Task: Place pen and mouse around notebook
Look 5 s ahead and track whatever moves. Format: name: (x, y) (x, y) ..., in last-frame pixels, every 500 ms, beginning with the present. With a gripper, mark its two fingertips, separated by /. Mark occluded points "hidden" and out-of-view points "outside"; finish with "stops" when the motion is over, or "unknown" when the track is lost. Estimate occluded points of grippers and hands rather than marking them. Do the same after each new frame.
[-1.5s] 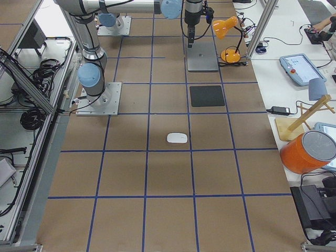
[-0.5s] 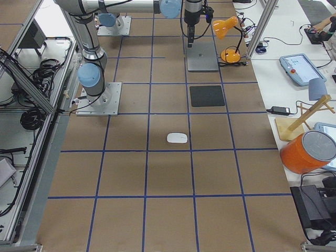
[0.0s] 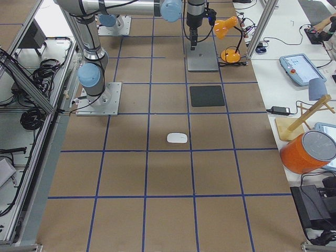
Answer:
white computer mouse: (177, 138) (177, 138) (177, 138) (177, 138) (177, 138) (177, 138) (177, 138) (179, 136) (190, 127) (205, 106) (212, 91)
pink pen: hidden hidden hidden (172, 10) (172, 10) (172, 10) (172, 10) (172, 10) (172, 10) (174, 9) (179, 10)
robot's left gripper: outside outside outside outside outside/(176, 4) (176, 4)/(176, 9) (175, 7)/(175, 11) (175, 8)/(175, 11) (175, 9)/(175, 11) (175, 9)/(175, 10) (183, 8)/(183, 9)
robot's right gripper: (192, 40)/(193, 50) (198, 65)/(200, 77) (199, 102)/(202, 116) (192, 125)/(194, 139) (186, 128)/(187, 142) (179, 132)/(179, 145) (176, 132)/(176, 146) (176, 135)/(176, 144) (185, 130)/(185, 138) (206, 101)/(207, 109) (211, 86)/(212, 94)

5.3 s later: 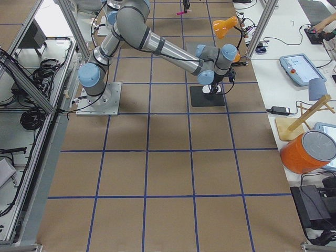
white computer mouse: (212, 89) (209, 91) (206, 93) stops
pink pen: (183, 13) (182, 25) (180, 36) (177, 43) (173, 50) (173, 53) (173, 55) stops
robot's left gripper: (186, 12)/(186, 13) (186, 22)/(187, 23) (183, 34)/(184, 35) (178, 42)/(180, 43) (173, 49)/(175, 50) (173, 51)/(175, 52) (172, 54)/(175, 54) (172, 54)/(175, 55) (173, 49)/(182, 51) (180, 38)/(188, 43) (184, 26)/(189, 32)
robot's right gripper: (210, 86)/(211, 93) (208, 89)/(208, 96) (205, 90)/(206, 97) (210, 84)/(211, 94) (211, 63)/(213, 73) (193, 42)/(194, 53) (183, 43)/(184, 54) (191, 39)/(193, 50) (189, 40)/(191, 50) (191, 40)/(193, 50) (190, 37)/(193, 48)

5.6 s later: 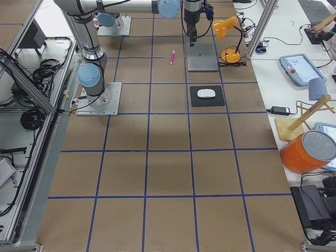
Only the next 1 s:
robot's left gripper: (186, 4)/(188, 11) outside outside

